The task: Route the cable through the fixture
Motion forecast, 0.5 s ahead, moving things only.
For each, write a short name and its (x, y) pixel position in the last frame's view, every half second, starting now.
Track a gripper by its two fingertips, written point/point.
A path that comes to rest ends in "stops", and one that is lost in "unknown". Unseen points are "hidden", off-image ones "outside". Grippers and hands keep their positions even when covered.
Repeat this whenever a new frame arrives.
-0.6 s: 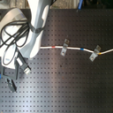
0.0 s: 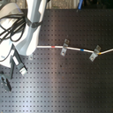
robot's right gripper: (21, 47)/(21, 46) (23, 52)/(23, 51)

